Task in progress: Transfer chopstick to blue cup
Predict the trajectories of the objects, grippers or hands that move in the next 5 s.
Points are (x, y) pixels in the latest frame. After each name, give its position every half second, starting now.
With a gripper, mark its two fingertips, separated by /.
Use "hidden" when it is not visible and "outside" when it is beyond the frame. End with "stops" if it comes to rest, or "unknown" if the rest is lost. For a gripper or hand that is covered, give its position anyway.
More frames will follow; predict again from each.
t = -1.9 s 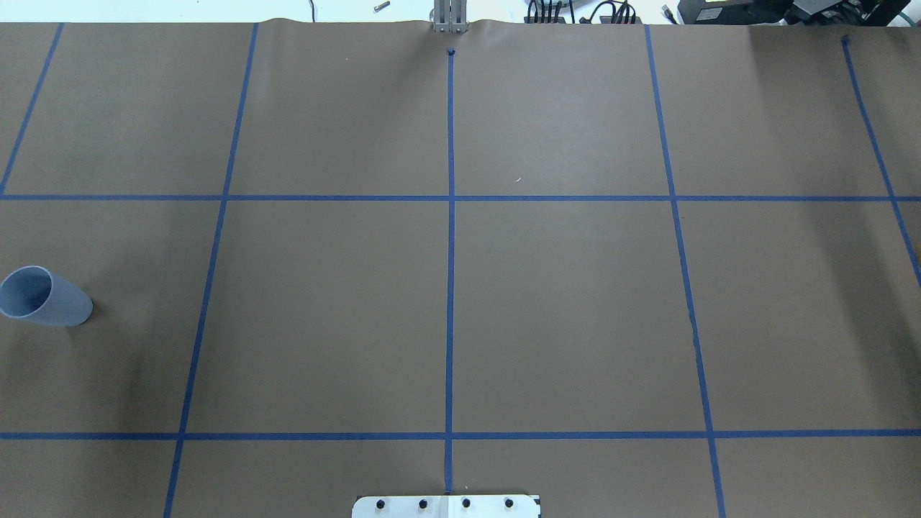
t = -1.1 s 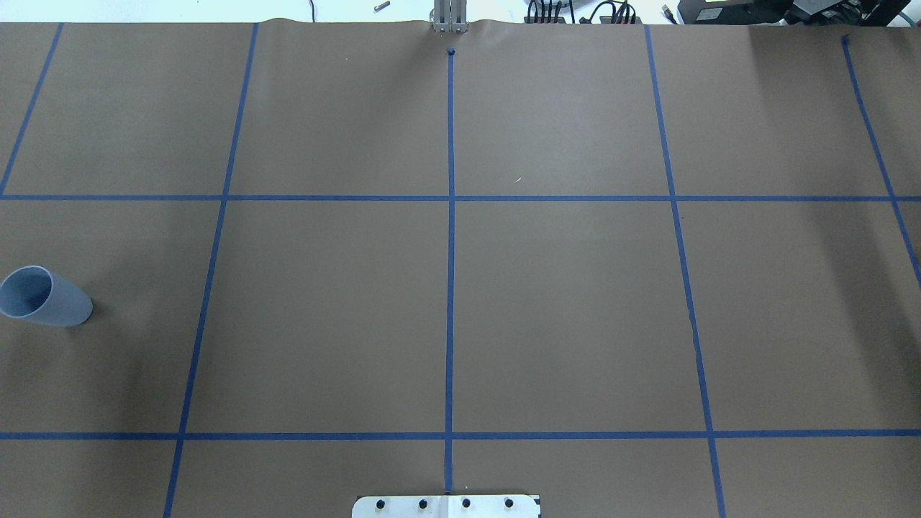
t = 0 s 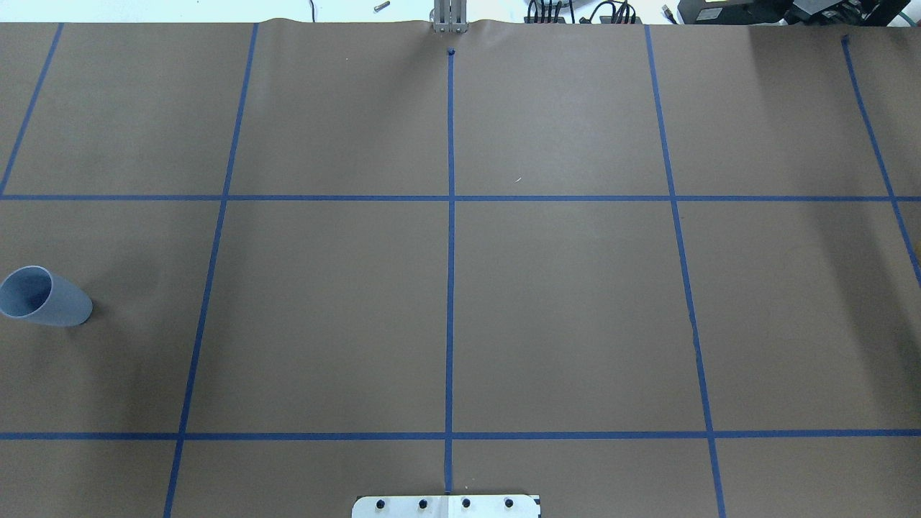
blue cup: (45, 296) (45, 296) (45, 296) (45, 296) (45, 296) (45, 296) (45, 296) (52, 289) (71, 267) (179, 194) (343, 193)
robot's left gripper: outside outside outside outside/(18, 258) outside/(24, 274) outside/(28, 286) outside/(33, 293) (17, 295)/(22, 295) (43, 269)/(46, 269) (144, 193)/(146, 192) (315, 201)/(317, 200)

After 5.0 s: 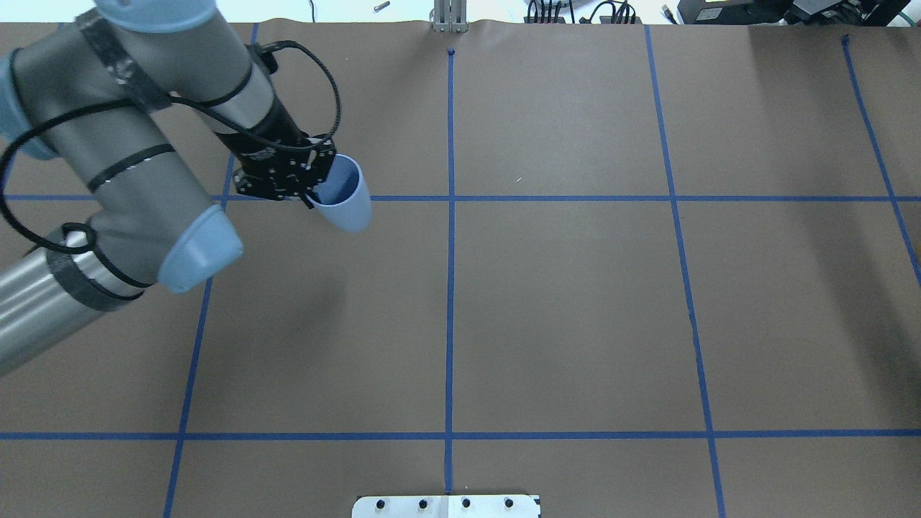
blue cup: (340, 193) (424, 198) (444, 208) (449, 228) stops
robot's left gripper: (309, 200)/(311, 198) (405, 207)/(408, 206) (420, 217)/(422, 216) (425, 235)/(428, 234) (418, 228)/(432, 222) (387, 210)/(441, 186) (365, 199)/(422, 174) (342, 205)/(401, 180) (339, 206)/(397, 181) stops

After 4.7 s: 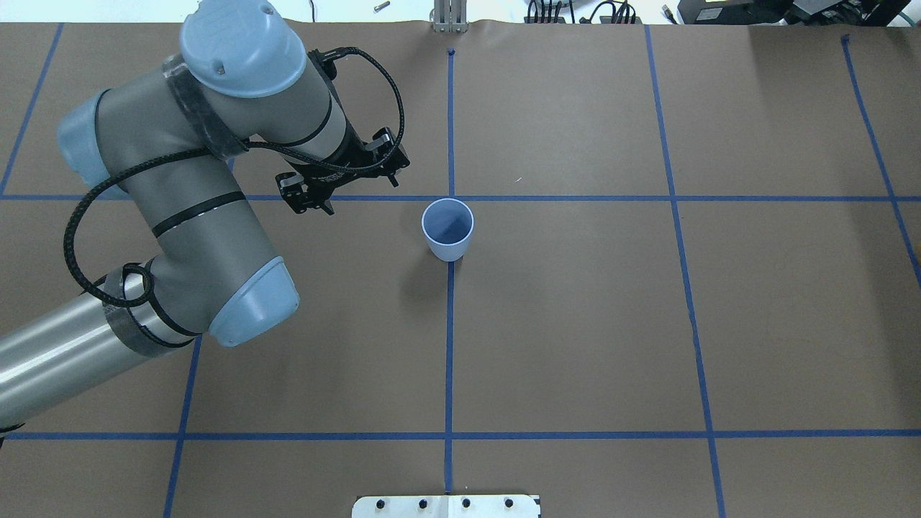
pink chopstick: hidden hidden hidden hidden hidden hidden hidden (799, 45) (738, 73) (623, 127) (508, 181)
robot's left gripper: (333, 206)/(392, 181) (333, 206)/(392, 181) (330, 207)/(389, 182) (329, 208)/(387, 183) (329, 209)/(387, 184) (328, 210)/(386, 185) (294, 196)/(355, 175) (204, 148)/(267, 137) (128, 126)/(192, 120) (91, 117)/(155, 115) (84, 119)/(148, 119)
robot's right gripper: outside outside outside outside outside outside outside outside (765, 91)/(772, 89) (610, 192)/(617, 190) (541, 220)/(548, 217)

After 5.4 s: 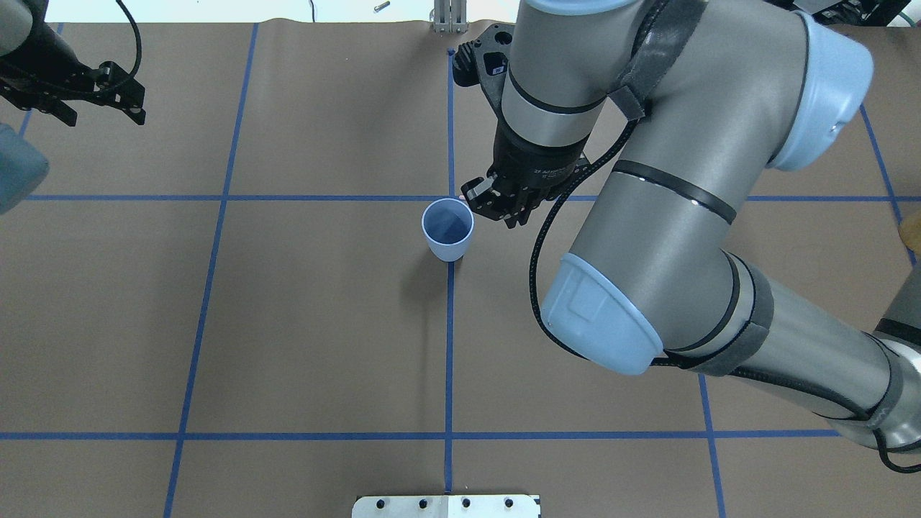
robot's left gripper: (77, 119)/(141, 119) (74, 119)/(138, 119) (71, 121)/(135, 121) (70, 121)/(134, 121) (70, 121)/(134, 121) (62, 116)/(127, 115) (46, 111)/(112, 110) outside/(19, 131) outside outside outside
robot's right gripper: (512, 222)/(518, 220) (499, 247)/(505, 244) (489, 258)/(495, 255) (478, 260)/(484, 257) (463, 254)/(493, 240) (492, 200)/(556, 178) (618, 149)/(680, 135) (764, 148)/(825, 143) outside outside outside

